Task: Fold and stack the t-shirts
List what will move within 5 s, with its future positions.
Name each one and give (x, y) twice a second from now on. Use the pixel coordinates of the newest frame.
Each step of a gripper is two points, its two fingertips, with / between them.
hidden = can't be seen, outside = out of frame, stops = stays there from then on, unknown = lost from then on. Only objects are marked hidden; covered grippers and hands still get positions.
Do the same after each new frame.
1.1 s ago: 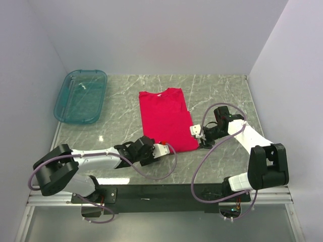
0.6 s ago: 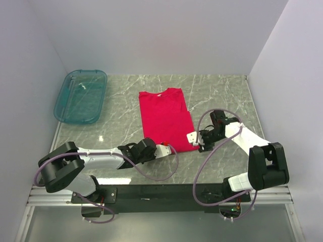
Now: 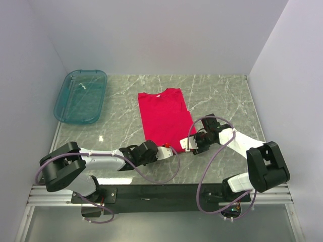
red t-shirt: (167, 122) (167, 130) (168, 132) (166, 125) (165, 118) (164, 113) (164, 113) (166, 113) (179, 112) (224, 106) (224, 106)
robot's left gripper: (152, 153)/(152, 153) (154, 159)/(154, 159) (151, 160)/(151, 160) (143, 110)/(143, 110) (138, 107)/(138, 107) (127, 96)/(140, 105) (137, 106)/(149, 107) (131, 118)/(144, 117) (116, 126)/(130, 126) (116, 129)/(130, 129) (108, 127)/(124, 124)
robot's right gripper: (196, 149)/(193, 141) (197, 148)/(197, 148) (198, 148)/(198, 148) (179, 95)/(179, 95) (177, 93)/(177, 93) (175, 90)/(184, 82) (179, 118)/(189, 115) (178, 117)/(185, 117) (203, 115)/(203, 115) (240, 107)/(255, 107) (231, 114)/(248, 110)

